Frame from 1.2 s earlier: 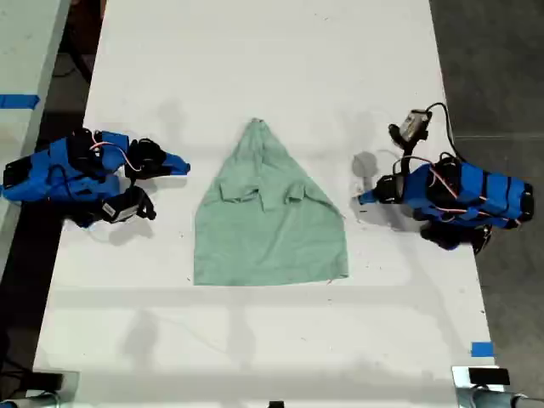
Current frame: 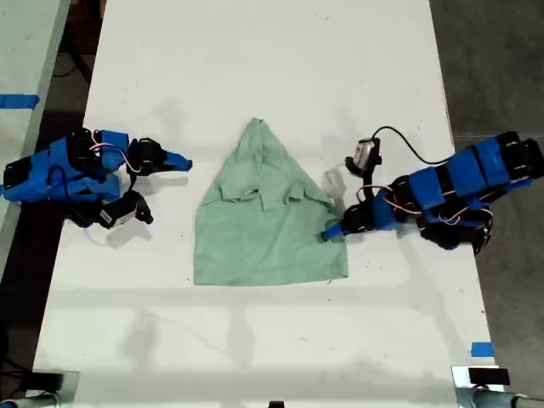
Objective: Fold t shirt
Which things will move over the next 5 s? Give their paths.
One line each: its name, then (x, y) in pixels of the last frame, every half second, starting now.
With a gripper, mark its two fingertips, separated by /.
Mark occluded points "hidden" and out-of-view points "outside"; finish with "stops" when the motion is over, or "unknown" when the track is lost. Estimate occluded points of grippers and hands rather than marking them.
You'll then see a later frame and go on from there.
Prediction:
green t-shirt: (268, 218) (267, 218) (260, 216) (253, 216) stops
robot's right gripper: (344, 232)/(330, 233) (341, 229)/(340, 230) (304, 218)/(303, 218) (267, 235)/(257, 240) (281, 221)/(265, 230) (356, 205)/(350, 206) (363, 200)/(362, 200) stops

